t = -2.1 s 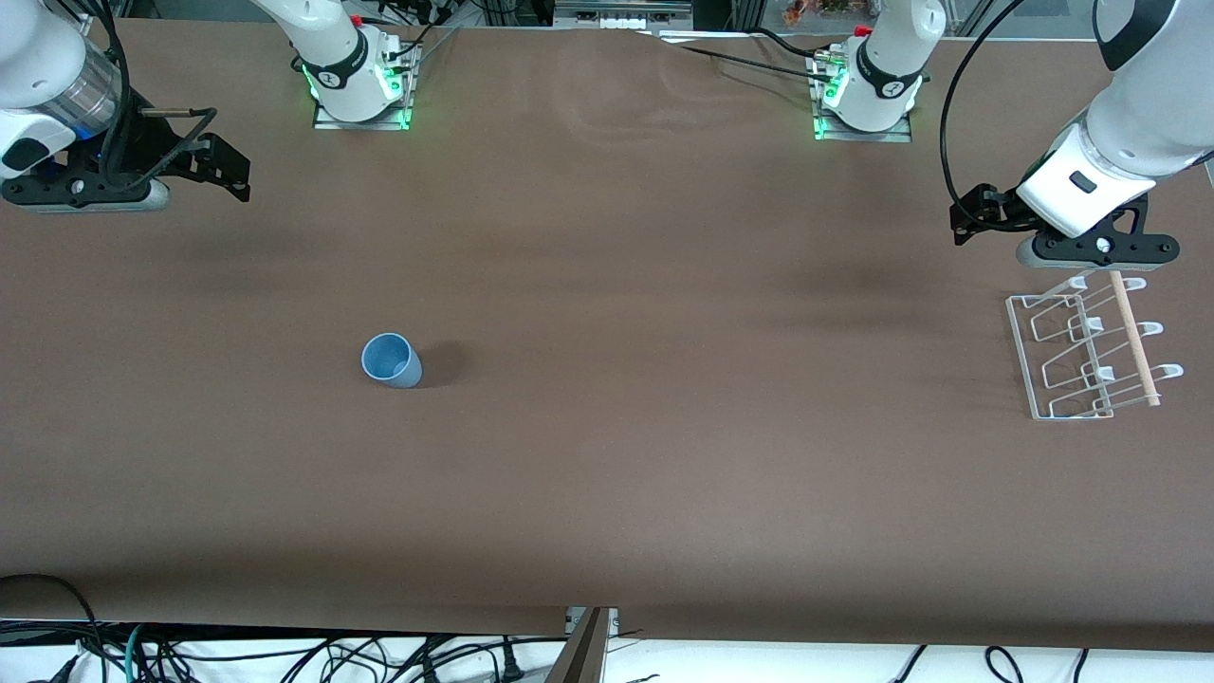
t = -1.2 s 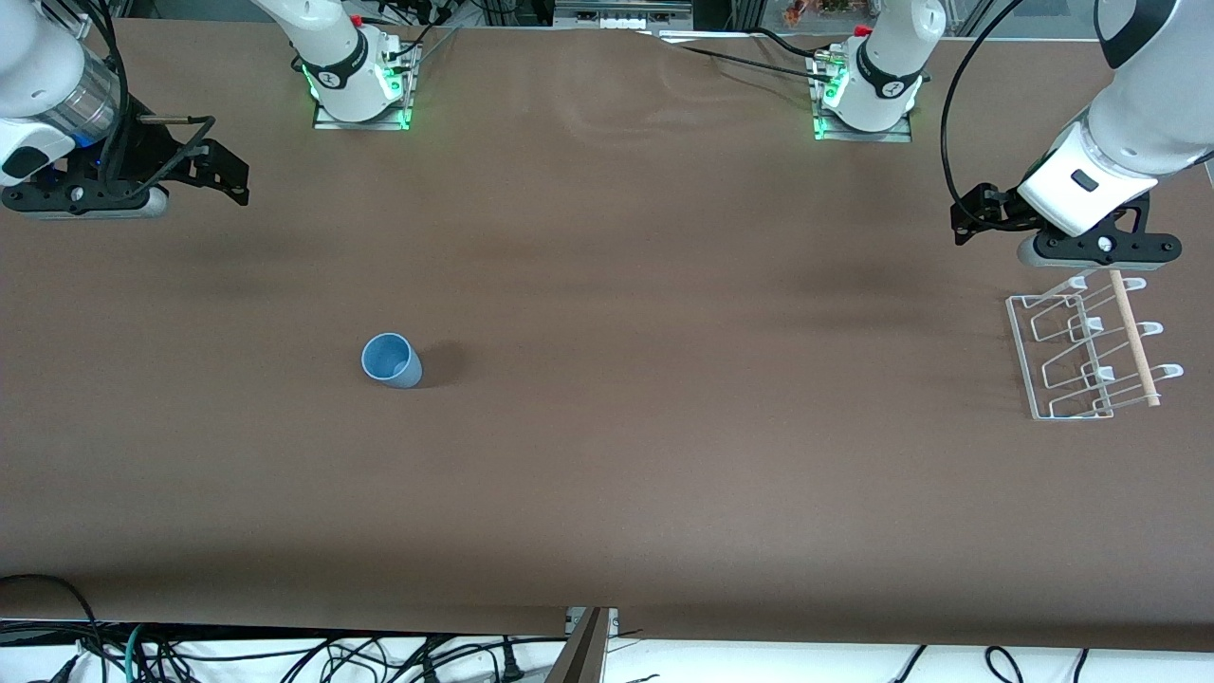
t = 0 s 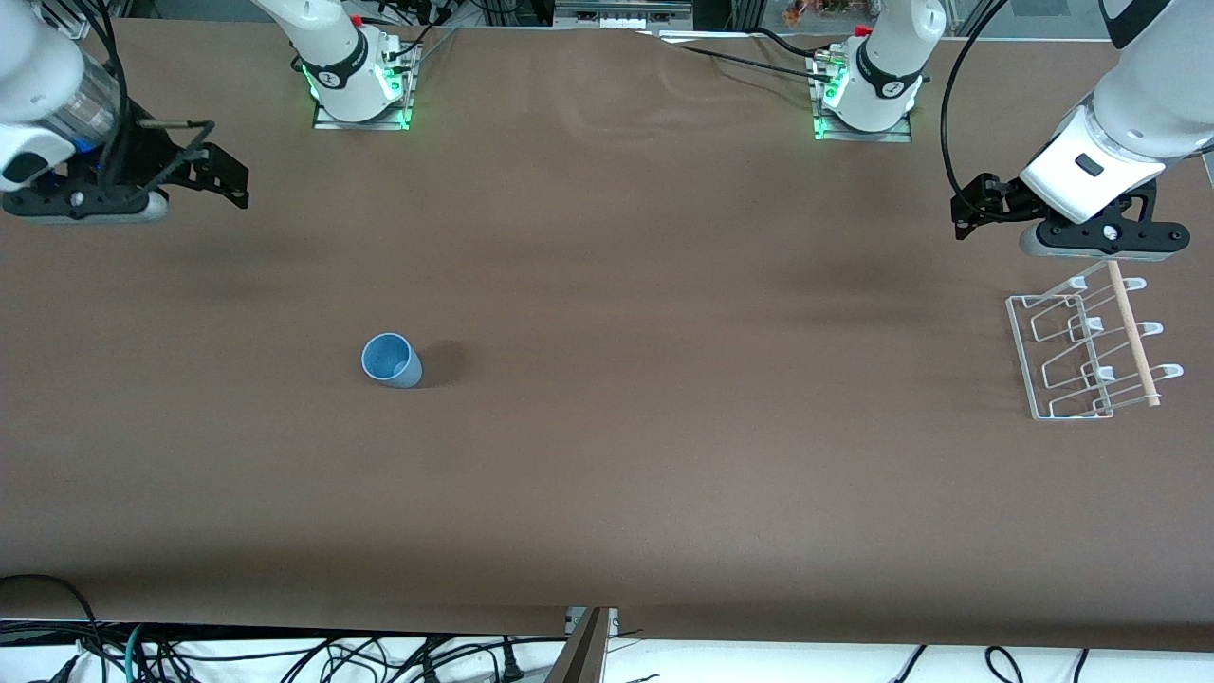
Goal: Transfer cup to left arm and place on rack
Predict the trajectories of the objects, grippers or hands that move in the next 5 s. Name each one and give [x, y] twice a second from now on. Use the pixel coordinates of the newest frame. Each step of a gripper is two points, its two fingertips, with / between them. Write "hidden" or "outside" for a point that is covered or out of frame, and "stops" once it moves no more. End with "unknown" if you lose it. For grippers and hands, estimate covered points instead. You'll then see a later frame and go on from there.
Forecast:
blue cup: [391, 360] [391, 360] [391, 360] [391, 360] [392, 360] [396, 363] [431, 365] [549, 358] [661, 302] [734, 253] [741, 251]
robot's left gripper: [959, 233]/[1036, 237] [959, 232]/[1036, 236] [959, 232]/[1036, 236] [959, 231]/[1036, 236] [959, 231]/[1036, 235] [959, 231]/[1036, 235] [959, 231]/[1036, 235] [947, 237]/[1017, 243] [879, 228]/[940, 256] [839, 186]/[865, 257] [761, 203]/[778, 278]
robot's right gripper: [169, 204]/[242, 203] [259, 301]/[318, 299] [313, 347]/[367, 343] [328, 356]/[381, 351] [350, 362]/[389, 358] [381, 368]/[383, 367] [404, 363]/[406, 363] [540, 352]/[542, 353] [670, 287]/[672, 288] [727, 243]/[729, 245] [734, 241]/[736, 242]

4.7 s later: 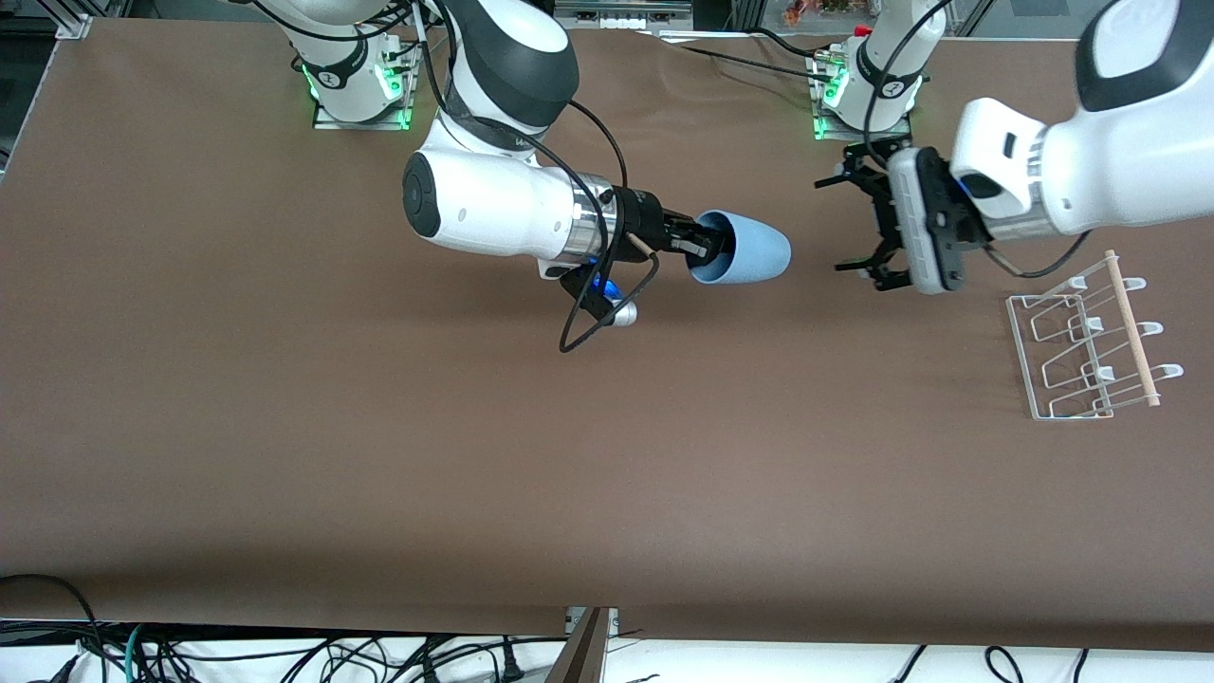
blue cup: [740, 249] [742, 252] [739, 257] [736, 255] [778, 263] hidden hidden hidden [1129, 309] stops
robot's left gripper: [820, 187]/[838, 261] [755, 222]/[767, 296] [734, 239]/[738, 294] [735, 235]/[739, 290] [763, 234]/[769, 287] [901, 266]/[919, 313] [1046, 271]/[1077, 313] [1126, 304]/[1155, 342] [1134, 290]/[1162, 326] [1132, 284]/[1159, 321] [1129, 279]/[1155, 316]
robot's right gripper: [731, 242]/[733, 243] [736, 244]/[738, 245] [735, 252]/[738, 254] [735, 245]/[747, 253] [667, 251]/[706, 283] [534, 274]/[570, 311] [338, 307]/[377, 335] [227, 307]/[275, 336] [187, 258]/[250, 268] [138, 215]/[211, 214] [147, 213]/[223, 210]

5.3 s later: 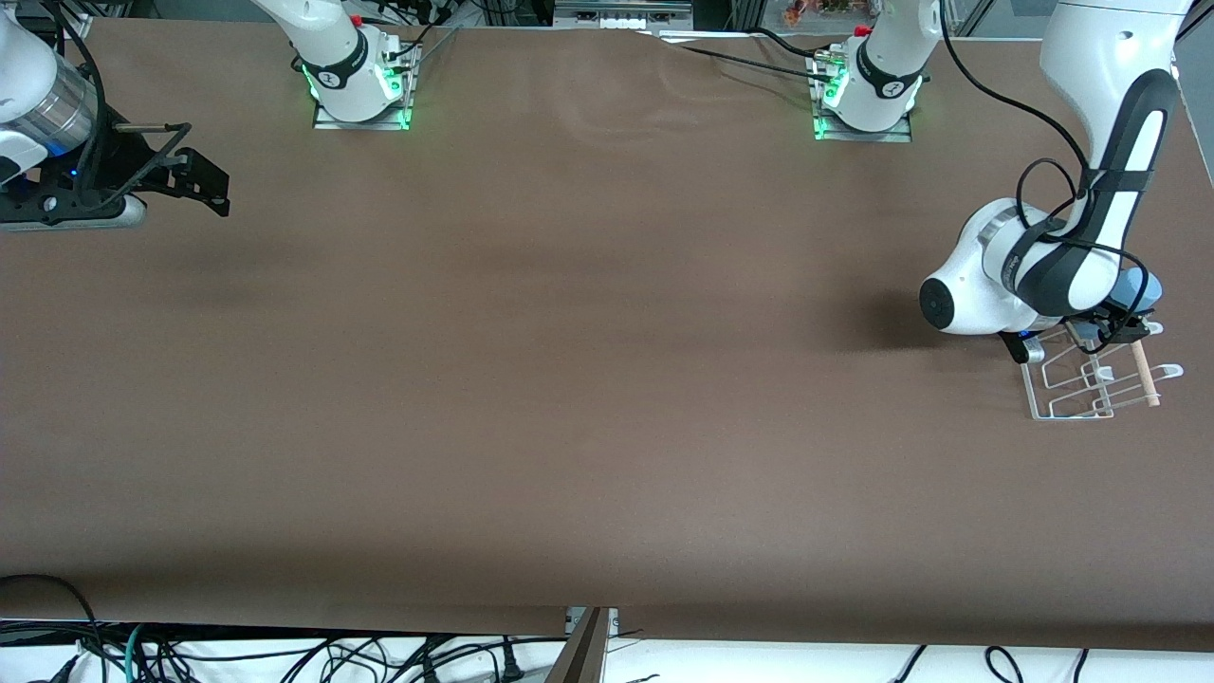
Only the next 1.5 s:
blue cup: [1121, 300] [1089, 332] hidden hidden
robot's left gripper: [1127, 277]/[1152, 313] [1119, 272]/[1153, 319] [1096, 262]/[1151, 300] [1001, 278]/[1069, 290]
robot's right gripper: [147, 213]/[223, 211] [140, 213]/[217, 211] [139, 219]/[216, 218] [114, 225]/[188, 226]

